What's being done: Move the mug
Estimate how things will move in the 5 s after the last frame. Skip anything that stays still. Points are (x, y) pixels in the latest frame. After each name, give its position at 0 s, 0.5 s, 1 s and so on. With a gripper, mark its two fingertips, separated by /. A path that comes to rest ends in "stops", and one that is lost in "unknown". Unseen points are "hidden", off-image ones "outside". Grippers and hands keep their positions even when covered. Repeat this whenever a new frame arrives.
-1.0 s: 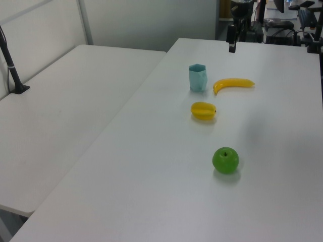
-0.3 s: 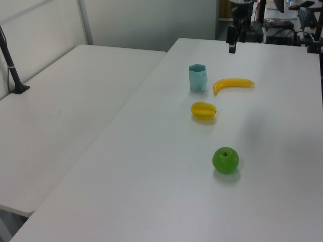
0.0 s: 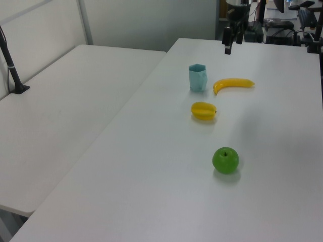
light blue hexagonal mug: (198, 78) (198, 78) (198, 78) (199, 77) (199, 76) (208, 78) (223, 87) (228, 104) (232, 113) (235, 119) (238, 120)
gripper: (238, 45)/(227, 54) (221, 66)/(206, 72) (214, 81)/(201, 85) (208, 85)/(203, 86) (208, 85)/(204, 86) (218, 82)/(214, 84) (237, 94)/(233, 97) (247, 108)/(244, 112) (249, 116)/(247, 120) (251, 113)/(247, 126) (254, 98)/(249, 117)

